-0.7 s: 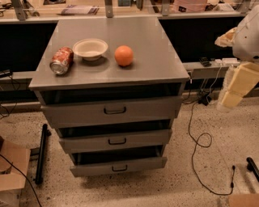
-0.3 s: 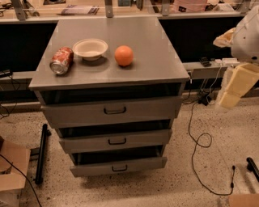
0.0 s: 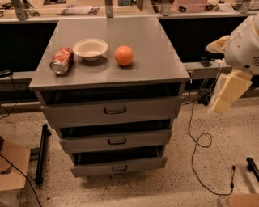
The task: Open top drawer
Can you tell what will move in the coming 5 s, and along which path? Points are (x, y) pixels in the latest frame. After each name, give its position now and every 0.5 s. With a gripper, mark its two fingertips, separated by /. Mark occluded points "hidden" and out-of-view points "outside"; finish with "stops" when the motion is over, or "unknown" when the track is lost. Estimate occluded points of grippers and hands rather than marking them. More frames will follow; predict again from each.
gray top drawer: (112, 106) (112, 106) (112, 106) (112, 106) (112, 106) (112, 106) (112, 106) (112, 107) (112, 112) (113, 117) (113, 118)
robot gripper with yellow fingers: (206, 49)/(212, 114) (192, 60)/(198, 122) (183, 70)/(188, 127) (171, 81)/(177, 134) (158, 90)/(162, 136) (150, 92)/(152, 134) (146, 93)/(147, 128) (142, 96)/(144, 121) (143, 106)/(147, 127) (143, 113)/(150, 138) (144, 108)/(151, 140)

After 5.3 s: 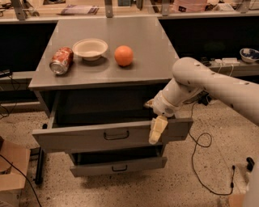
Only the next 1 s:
gray top drawer: (113, 119) (113, 125) (113, 130)
robot gripper with yellow fingers: (144, 105)/(152, 142) (147, 121)/(153, 148) (150, 138)/(153, 154)

